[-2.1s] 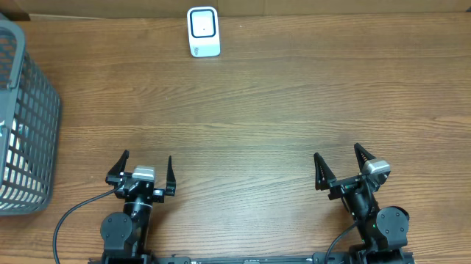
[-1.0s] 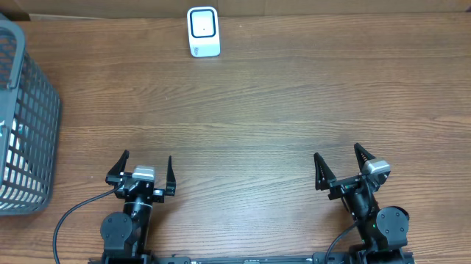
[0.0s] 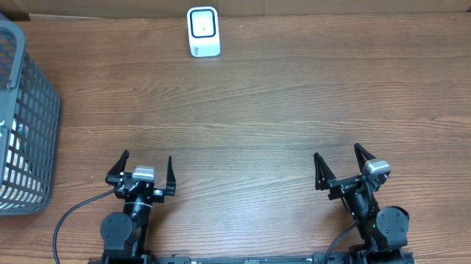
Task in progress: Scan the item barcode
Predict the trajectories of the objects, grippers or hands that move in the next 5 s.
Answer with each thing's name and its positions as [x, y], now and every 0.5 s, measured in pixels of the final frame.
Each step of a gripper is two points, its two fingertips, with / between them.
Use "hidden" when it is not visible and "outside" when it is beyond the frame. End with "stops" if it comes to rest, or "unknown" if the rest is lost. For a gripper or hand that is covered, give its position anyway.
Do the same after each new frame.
robot's left gripper: [126, 153]/[167, 158] [126, 153]/[167, 158] [129, 152]/[169, 159] [134, 144]/[176, 155] [147, 109]/[186, 123] [161, 108]/[191, 116] [136, 89]/[172, 92] [109, 78]/[147, 76] [41, 70]/[84, 60] outside outside

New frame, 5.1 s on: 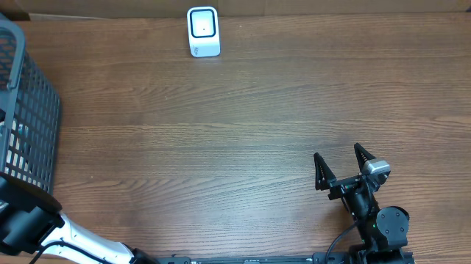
cream plastic pouch: [10, 160] [10, 160] [9, 163] hidden [72, 62] [155, 94] [221, 121] [227, 125] stops
robot's left gripper: outside outside/[23, 139] [2, 167]/[18, 153] outside [15, 39]/[17, 38] [192, 91]/[194, 91] [206, 111]/[236, 115] [46, 52]/[92, 27] outside outside outside

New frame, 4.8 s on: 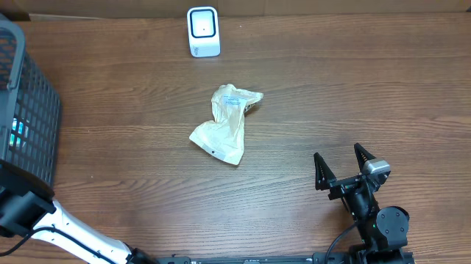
dark red jar with green lid: hidden hidden hidden hidden [57, 53] [136, 109] [164, 126] [176, 129] stops
robot's left gripper: outside outside outside outside [15, 80]/[44, 58] [136, 121]/[162, 115] [164, 139]/[186, 135] [165, 135]/[192, 131] [151, 79]/[187, 73] outside/[28, 38] outside

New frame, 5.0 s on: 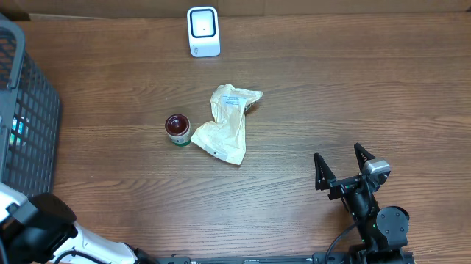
small teal tissue pack: [16, 132] [16, 132] [15, 133] [71, 127] [147, 119] [224, 110] [263, 136] stops
robot's left gripper: outside outside/[1, 113] outside/[12, 120] [9, 121]/[9, 121] [58, 68]/[59, 67] [221, 108]/[221, 108] [251, 127]/[268, 128] [102, 67]/[129, 58] outside outside outside

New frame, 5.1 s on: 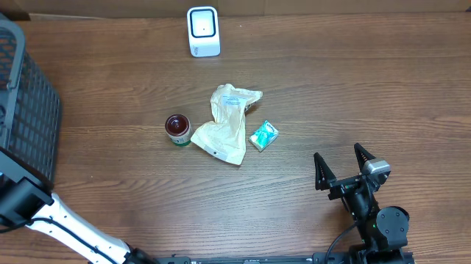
small orange tissue pack: hidden hidden hidden [128, 101] [153, 137] [162, 147] stops
robot's left gripper: outside outside outside [140, 109]/[141, 109] [140, 116]/[157, 111] outside outside outside outside outside outside

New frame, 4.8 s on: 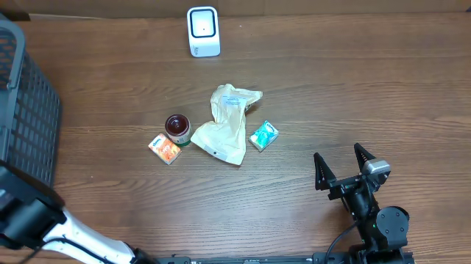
teal wipes packet: hidden [74, 97] [108, 118] [136, 132] [140, 130] stops
robot's left gripper: outside outside [120, 112]/[120, 112] [118, 118]/[144, 112] [118, 102]/[146, 96] [99, 77]/[141, 69] [98, 103]/[141, 93] [104, 106]/[147, 96] [91, 80]/[136, 74] [87, 80]/[133, 73] [87, 80]/[133, 74]
robot's right gripper: [319, 155]/[356, 145] [319, 155]/[356, 145] [319, 155]/[356, 145] [319, 155]/[356, 145] [319, 155]/[356, 145] [319, 155]/[356, 145] [319, 155]/[356, 145] [321, 153]/[358, 142] [330, 153]/[370, 143] [308, 113]/[344, 109] [294, 114]/[311, 117]

